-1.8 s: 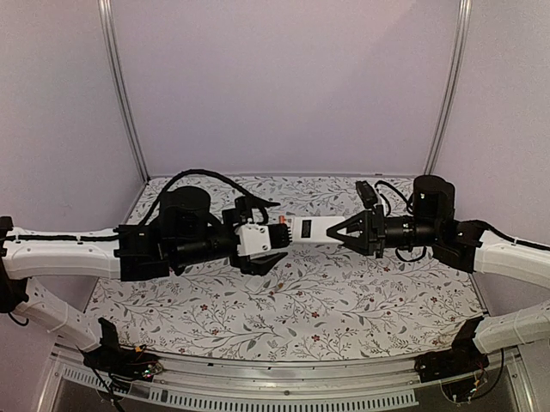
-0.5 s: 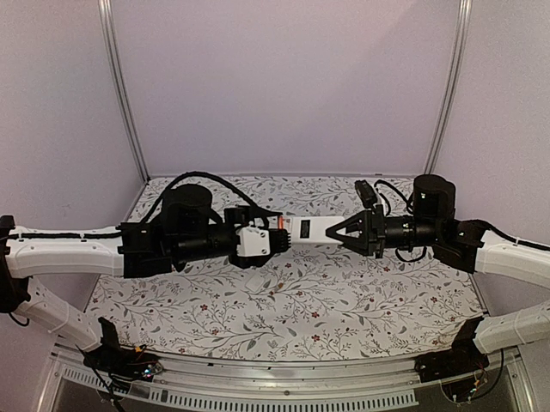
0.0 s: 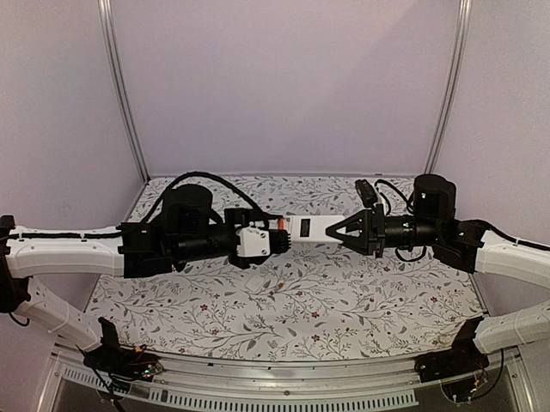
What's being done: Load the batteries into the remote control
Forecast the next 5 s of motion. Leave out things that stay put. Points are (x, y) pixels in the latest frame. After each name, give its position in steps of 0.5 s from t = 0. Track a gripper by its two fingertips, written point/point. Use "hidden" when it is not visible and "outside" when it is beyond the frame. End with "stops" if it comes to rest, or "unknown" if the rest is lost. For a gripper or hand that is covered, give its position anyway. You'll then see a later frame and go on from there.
white remote control: (310, 228) (311, 227) (311, 226) (311, 226) (310, 228) (310, 225) (310, 221) (313, 219) (323, 222) stops
red-orange battery: (281, 227) (283, 226) (282, 224) (281, 224) (280, 227) (280, 223) (280, 219) (282, 216) (292, 221) stops
robot's left gripper: (280, 218)/(282, 243) (280, 222)/(281, 244) (278, 214)/(280, 248) (278, 212)/(281, 247) (280, 216)/(281, 242) (279, 217)/(279, 239) (275, 226)/(273, 244) (265, 217)/(267, 250) (248, 181)/(262, 194) (275, 203)/(279, 204) (287, 214)/(289, 215)
robot's right gripper: (328, 233)/(328, 236) (328, 232)/(329, 235) (328, 230)/(329, 234) (328, 231)/(328, 234) (327, 233)/(328, 236) (327, 232)/(328, 236) (327, 235)/(328, 238) (331, 224)/(331, 227) (344, 228)/(345, 228) stops

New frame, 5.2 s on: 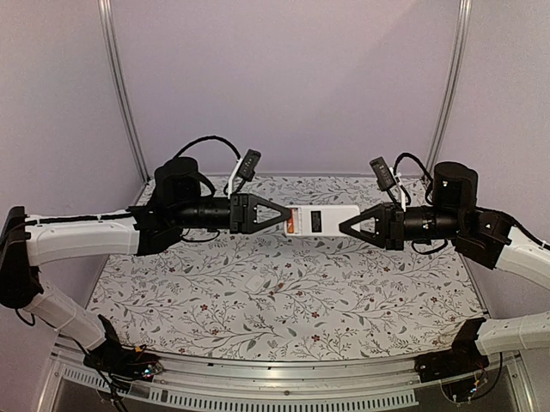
white remote control: (321, 221) (322, 221) (324, 221) (336, 241) (330, 267) (324, 278) (324, 278) (325, 270) (325, 241) (328, 228) (334, 231)
red-orange battery: (290, 221) (290, 221) (292, 220) (308, 244) (301, 276) (294, 291) (294, 294) (297, 287) (302, 267) (310, 257) (320, 257)
robot's left gripper: (289, 214)/(290, 214) (290, 215)/(291, 215) (279, 210)/(286, 218) (254, 230)/(266, 245) (282, 247)/(290, 272) (307, 268)/(306, 282) (312, 274)/(312, 278) (314, 270)/(314, 273) (311, 239)/(311, 241) (309, 225)/(310, 226) (280, 206)/(289, 214)
robot's right gripper: (341, 227)/(342, 226) (342, 228)/(342, 226) (343, 225)/(344, 224) (353, 244)/(354, 244) (349, 267)/(349, 266) (346, 275)/(346, 273) (345, 277)/(344, 275) (345, 273)/(344, 264) (337, 236)/(338, 234) (326, 211)/(326, 213) (335, 218)/(335, 219)

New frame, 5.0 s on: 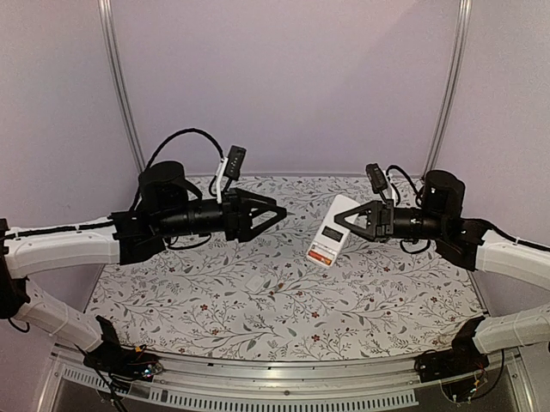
white remote control: (334, 231) (353, 244) (360, 252) (363, 256) stops
red-orange battery: (320, 257) (341, 269) (349, 277) (352, 280) (354, 281) stops
red-orange battery: (276, 289) (276, 289) (276, 289) (276, 289) hidden (267, 282) hidden (249, 299) stops
robot's left gripper: (275, 203)/(286, 212) (254, 235)/(270, 250) (275, 275)/(285, 284) (274, 285)/(280, 291) (276, 290)/(277, 292) (259, 265)/(262, 266) (240, 282)/(242, 280) (246, 299)/(248, 297) (243, 302)/(252, 296) (239, 232)/(270, 228) (243, 234)/(254, 259)
robot's right gripper: (336, 219)/(337, 220) (357, 237)/(359, 239) (363, 244)/(364, 246) (364, 245)/(366, 246) (366, 246)/(368, 247) (367, 246)/(368, 247) (369, 244)/(370, 245) (368, 245)/(370, 246) (366, 247)/(368, 248) (366, 248)/(368, 248) (370, 244)/(371, 245)

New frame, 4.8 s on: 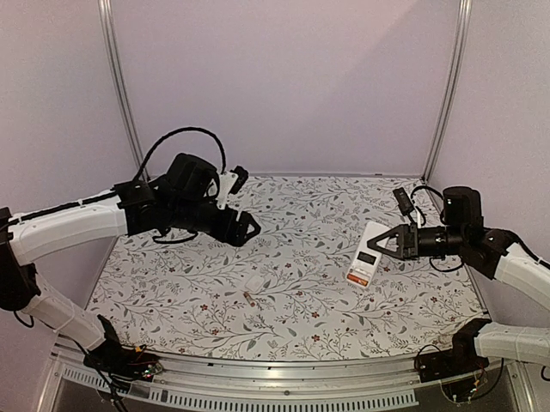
white remote control: (368, 254) (366, 261) (365, 263) (366, 265) (364, 270) (350, 273) (332, 271) (322, 267) stops
red-orange battery: (357, 280) (357, 287) (357, 291) (357, 293) (356, 297) (343, 300) (326, 297) (315, 293) stops
red-orange battery: (249, 299) (249, 299) (249, 299) hidden hidden (283, 236) (306, 262) (328, 287) (323, 287) (319, 287) (317, 289)
robot's left gripper: (235, 220)/(260, 232) (245, 264)/(243, 286) (252, 289)/(246, 303) (251, 298)/(245, 308) (248, 304)/(247, 306) (271, 240)/(272, 243) (311, 258)/(311, 262) (330, 288)/(330, 292) (326, 286)/(326, 289) (322, 287)/(321, 290) (319, 284)/(319, 293)
robot's right gripper: (370, 244)/(371, 245) (367, 250)/(368, 251) (366, 253)/(367, 254) (367, 255)/(367, 256) (366, 258)/(367, 258) (351, 262)/(352, 263) (327, 261)/(329, 264) (321, 254)/(322, 257) stops

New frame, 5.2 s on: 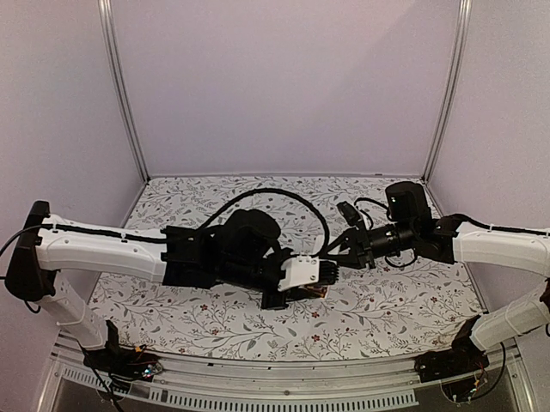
white remote control: (320, 267) (319, 267) (318, 263) (317, 258) (317, 258) (317, 257) (316, 257) (319, 254) (319, 250) (325, 246) (331, 241)
red-orange battery: (314, 294) (312, 292) (311, 288) (309, 284) (309, 282) (309, 282) (308, 282) (311, 280) (310, 276) hidden hidden
red-orange battery: (316, 289) (314, 287) (313, 284) (312, 280) (310, 277) (310, 276) (309, 276) (312, 275) (311, 271) hidden hidden
robot's left gripper: (318, 283)/(318, 297) (309, 257)/(313, 301) (274, 220)/(299, 248) (297, 259)/(317, 269) (307, 268)/(323, 274) (308, 270)/(324, 276) (309, 272)/(324, 279) (312, 271)/(320, 274) (312, 267)/(321, 272) (289, 241)/(313, 254) (317, 239)/(348, 256)
robot's right gripper: (320, 257)/(322, 259) (320, 256)/(321, 258) (319, 251)/(320, 254) (318, 247)/(320, 250) (318, 246)/(320, 249) (318, 245)/(319, 248) (317, 246)/(319, 249) (318, 243)/(319, 246) (319, 238)/(320, 241) (333, 229)/(333, 233) (337, 231)/(338, 234)

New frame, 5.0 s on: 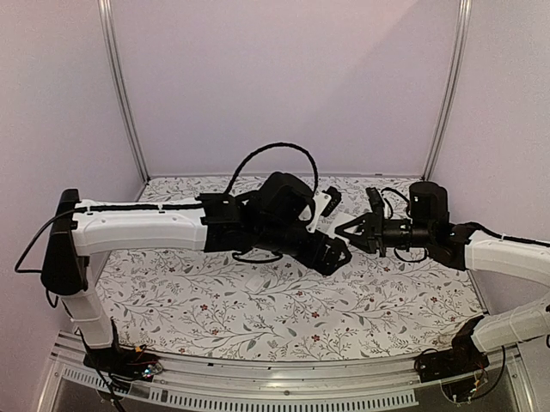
white remote control: (332, 241) (330, 244) (321, 254) (314, 265) (320, 263) (329, 264) (338, 264) stops
robot's left gripper: (318, 241)/(349, 258) (321, 248)/(342, 261) (311, 255)/(323, 271) (307, 260)/(310, 283) (311, 259)/(314, 282) (278, 245)/(280, 283) (256, 263)/(249, 293) (257, 272)/(249, 296) (251, 279)/(243, 303) (245, 281)/(242, 306) (251, 283)/(250, 302)
robot's right gripper: (337, 231)/(339, 234) (338, 233)/(339, 237) (336, 235)/(341, 244) (327, 250)/(331, 260) (323, 260)/(325, 264) (331, 260)/(332, 263) (342, 261)/(344, 264) stops

